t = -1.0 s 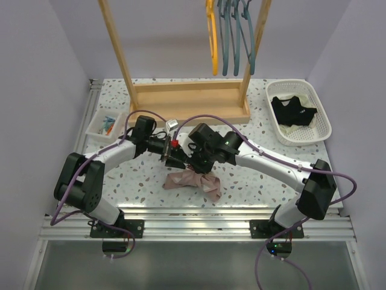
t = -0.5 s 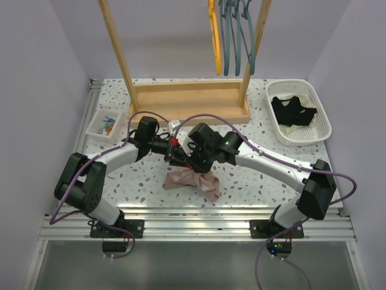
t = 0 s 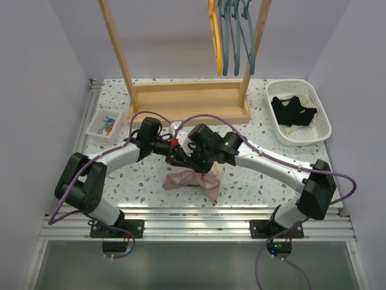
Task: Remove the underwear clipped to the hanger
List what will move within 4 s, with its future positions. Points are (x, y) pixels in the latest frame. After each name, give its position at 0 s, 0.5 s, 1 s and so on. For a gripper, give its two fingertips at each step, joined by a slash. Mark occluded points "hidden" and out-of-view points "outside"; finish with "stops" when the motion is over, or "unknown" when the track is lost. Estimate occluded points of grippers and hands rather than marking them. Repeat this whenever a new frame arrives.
pink underwear with cream waistband: (196, 181) (195, 187) (194, 189) (195, 190) (217, 166) (252, 134) (285, 97) (286, 106) (285, 111)
reddish-pink clothespin: hidden hidden (155, 139) (138, 130) (109, 112) (106, 125) (105, 130) stops
robot's left gripper: (192, 166)/(193, 165) (191, 165)/(192, 164) (166, 145)/(168, 144) (128, 127)/(130, 125) (106, 113)/(107, 111) (98, 119)/(105, 111) (100, 125)/(114, 112) (103, 115)/(118, 103) (118, 102)/(128, 92)
robot's right gripper: (197, 169)/(198, 168) (198, 171)/(205, 160) (204, 190)/(218, 182) (199, 195)/(200, 194) (225, 159)/(225, 159) (260, 121)/(260, 121) (293, 80)/(293, 80) (285, 70)/(305, 81) (266, 90)/(286, 96)

